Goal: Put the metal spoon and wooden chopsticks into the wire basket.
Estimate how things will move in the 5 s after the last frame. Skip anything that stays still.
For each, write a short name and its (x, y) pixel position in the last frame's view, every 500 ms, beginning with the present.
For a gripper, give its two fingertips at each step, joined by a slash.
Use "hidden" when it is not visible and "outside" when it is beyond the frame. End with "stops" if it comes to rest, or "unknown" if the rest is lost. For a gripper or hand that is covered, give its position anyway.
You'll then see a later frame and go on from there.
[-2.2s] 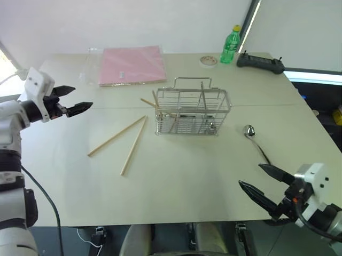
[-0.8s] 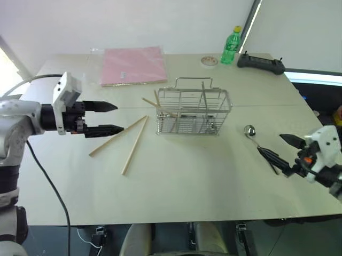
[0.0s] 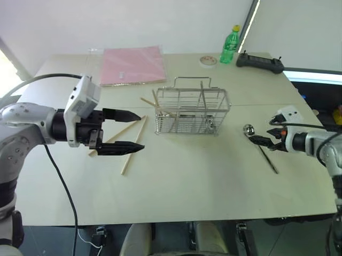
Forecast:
metal spoon: (260, 148) (260, 148) (258, 146) (250, 132) (242, 92) (231, 63) (217, 84) (215, 103) stops
left gripper: (141, 118)/(145, 147) (143, 117)/(146, 146) (142, 114)/(146, 143) (140, 107)/(145, 136) (139, 97)/(145, 125) (139, 91)/(145, 119) (137, 88)/(144, 116) (123, 73)/(132, 98) (111, 86)/(118, 107) (125, 106)/(132, 123) (131, 117)/(139, 126)
right gripper: (266, 131)/(248, 138) (261, 137)/(246, 141) (254, 136)/(245, 138) (245, 125)/(242, 127) (239, 86)/(236, 89) (228, 58)/(225, 61) (225, 60)/(210, 64) (242, 59)/(225, 73) (240, 108)/(228, 133) (241, 126)/(224, 151) (250, 128)/(229, 150)

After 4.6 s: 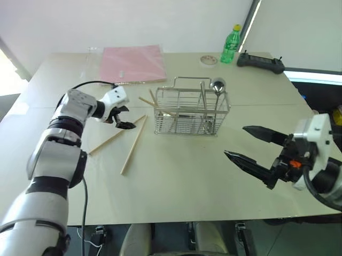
wooden chopstick: (116, 135) (116, 135) (113, 126) (118, 61) (156, 29) (179, 52) (180, 70) (182, 87) (182, 94) stops
wooden chopstick: (134, 146) (134, 146) (134, 146) (134, 146) (134, 146) (134, 146) (134, 146) (134, 146) (135, 145) (138, 144) (139, 141)
left gripper: (129, 110)/(136, 126) (131, 118)/(140, 125) (130, 108)/(135, 112) (121, 42)/(124, 43) (153, 0)/(157, 0) (178, 15)/(181, 16) (163, 52)/(166, 54) (148, 89)/(152, 92) (144, 114)/(148, 117) (147, 120)/(152, 123) (149, 119)/(153, 121)
right gripper: (242, 127)/(224, 151) (252, 128)/(230, 149) (249, 134)/(228, 157) (246, 135)/(227, 158) (247, 133)/(228, 155) (249, 133)/(228, 153) (246, 131)/(226, 150) (244, 130)/(224, 148) (241, 134)/(221, 152) (237, 144)/(219, 162) (236, 150)/(218, 170)

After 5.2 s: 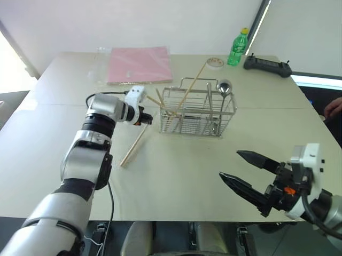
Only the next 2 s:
wooden chopstick: (138, 139) (146, 24) (162, 43) (166, 70) (168, 91)
left gripper: (149, 116)/(153, 118) (143, 0)/(147, 0) (162, 9)/(170, 12) (167, 21)/(181, 27) (153, 21)/(169, 37)
right gripper: (236, 151)/(219, 173) (236, 150)/(220, 173) (239, 150)/(222, 172) (242, 149)/(225, 171) (256, 143)/(238, 164)

